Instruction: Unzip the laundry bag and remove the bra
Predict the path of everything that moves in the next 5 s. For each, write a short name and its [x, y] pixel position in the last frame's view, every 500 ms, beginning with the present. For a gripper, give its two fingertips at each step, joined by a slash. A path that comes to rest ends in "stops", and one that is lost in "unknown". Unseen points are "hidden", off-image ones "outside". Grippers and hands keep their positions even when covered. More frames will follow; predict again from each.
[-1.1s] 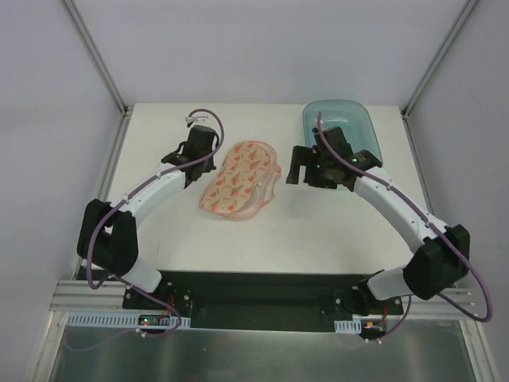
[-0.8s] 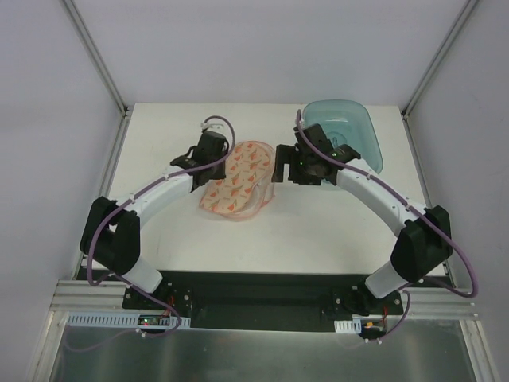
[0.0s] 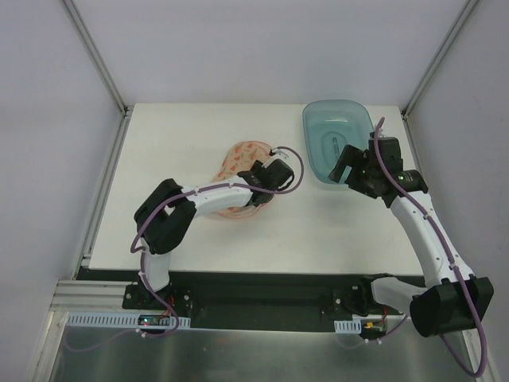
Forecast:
pink patterned mesh laundry bag: [240, 181] [240, 181] [241, 181] [229, 180] [223, 177] stops
pink satin bra: hidden hidden [240, 179] [237, 179] [236, 178] [236, 178] [244, 171] [259, 157] [330, 134] [350, 122] [343, 140]
robot's left gripper: [248, 182]/[257, 187] [249, 185]/[251, 186] [228, 161]/[229, 161] [183, 171]/[210, 168] [164, 152]/[194, 145] [162, 162]/[192, 155] [164, 163]/[194, 156] [164, 163]/[194, 157] [165, 163]/[195, 157] [165, 164]/[195, 157] [169, 165]/[199, 159]
robot's right gripper: [331, 176]/[356, 187] [331, 177]/[356, 188] [328, 177]/[353, 188] [266, 180]/[292, 183] [242, 181]/[264, 183] [245, 183]/[251, 183] [250, 176]/[250, 176] [272, 142]/[272, 142] [346, 110]/[346, 110] [370, 88]/[370, 88] [341, 115]/[363, 126]

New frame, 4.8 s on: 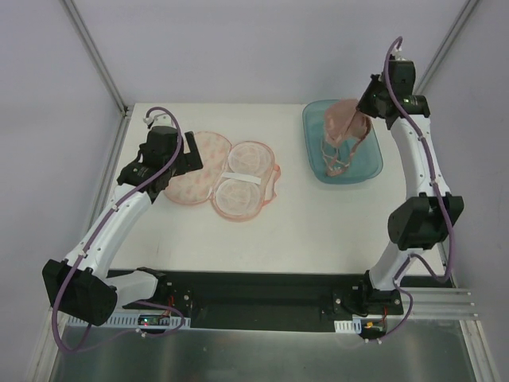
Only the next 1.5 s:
pink satin bra: [346, 132] [336, 155] stops
robot's left gripper: [168, 165]/[197, 159] [170, 165]/[199, 159] [171, 169]/[200, 164] [173, 186]/[202, 182]
robot's right gripper: [359, 106]/[360, 106] [342, 130]/[365, 141] [365, 155]/[391, 168] [369, 179]/[397, 192]

